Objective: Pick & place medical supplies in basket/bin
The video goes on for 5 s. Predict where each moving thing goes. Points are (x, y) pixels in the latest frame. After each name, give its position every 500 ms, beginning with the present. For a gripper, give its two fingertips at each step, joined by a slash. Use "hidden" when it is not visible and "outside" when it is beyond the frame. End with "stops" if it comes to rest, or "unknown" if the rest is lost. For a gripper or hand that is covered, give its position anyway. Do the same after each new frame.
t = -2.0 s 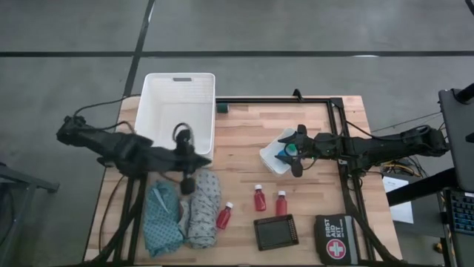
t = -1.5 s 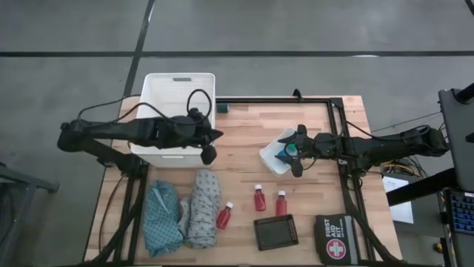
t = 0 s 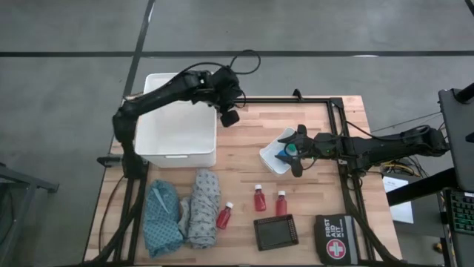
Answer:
large white plastic basket: (176, 120) (179, 120) (181, 120) (181, 120) (181, 120) (181, 120) (181, 120) (181, 120) (186, 120) (198, 120) (209, 121)
dark green bandage roll: hidden hidden hidden (224, 108) (224, 108) (224, 108) (224, 108) (224, 108) (228, 108) (237, 108) (248, 109)
robot's left gripper: (231, 105)/(231, 105) (229, 104)/(229, 104) (225, 101)/(225, 101) (211, 129)/(211, 129) (172, 116)/(172, 116) (176, 115)/(176, 115) (157, 100)/(157, 100) (139, 105)/(139, 105) (143, 108)/(143, 108) (161, 106)/(161, 106) (173, 104)/(173, 104)

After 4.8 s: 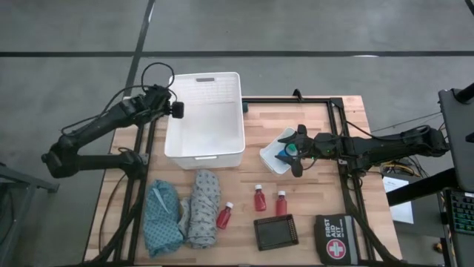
large white plastic basket: (205, 120) (215, 122) (224, 122) (228, 122) (228, 122) (228, 122) (222, 122) (209, 122) (192, 122) (180, 122) (176, 122)
dark green bandage roll: (243, 108) (255, 111) (265, 113) (269, 113) stops
robot's left gripper: (168, 105)/(168, 105) (183, 103)/(183, 103) (194, 101)/(194, 101) (197, 99)/(197, 99) (197, 93)/(197, 93) (218, 103)/(218, 103) (200, 104)/(200, 104) (176, 106)/(176, 106) (160, 109)/(160, 109) (146, 110)/(146, 110) (174, 105)/(174, 105)

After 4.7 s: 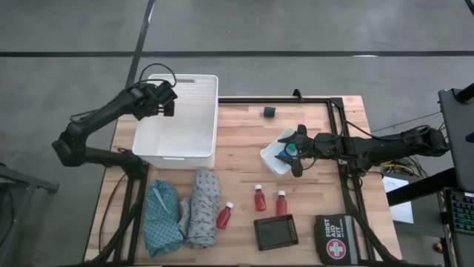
robot's left gripper: (150, 106)/(150, 106) (182, 116)/(182, 116) (184, 153)/(184, 153) (190, 173)/(190, 173) (182, 174)/(182, 174) (187, 156)/(187, 156) (188, 157)/(188, 157) (188, 158)/(188, 158) (187, 163)/(187, 163) stops

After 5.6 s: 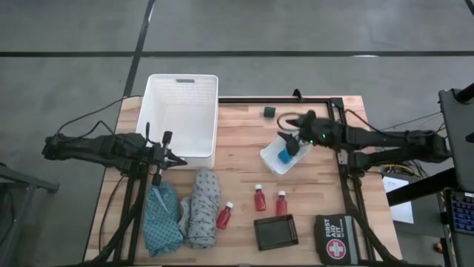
robot's right gripper: (277, 132)/(285, 122) (270, 119)/(275, 108) (267, 115)/(270, 103) (267, 118)/(269, 107) (268, 120)/(269, 108) (267, 117)/(269, 106) (268, 117)/(269, 107) (266, 123)/(267, 114) (268, 122)/(269, 115) stops

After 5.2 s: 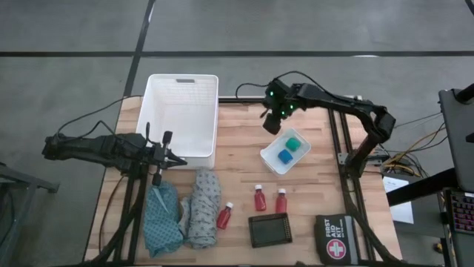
robot's right gripper: (267, 123)/(271, 117) (267, 145)/(273, 139) (271, 158)/(278, 152) (273, 161)/(280, 156) (272, 166)/(279, 161) (272, 166)/(278, 161) (269, 167)/(278, 160) (269, 167)/(278, 160) (268, 159)/(277, 151) (267, 159)/(277, 153) (276, 178)/(288, 174)

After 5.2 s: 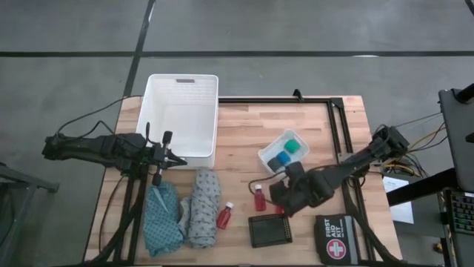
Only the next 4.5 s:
robot's right gripper: (279, 185)/(290, 181) (279, 192)/(291, 188) (279, 191)/(291, 189) (278, 189)/(290, 187) (277, 191)/(288, 189) (277, 191)/(287, 189) (278, 190)/(286, 189) stops

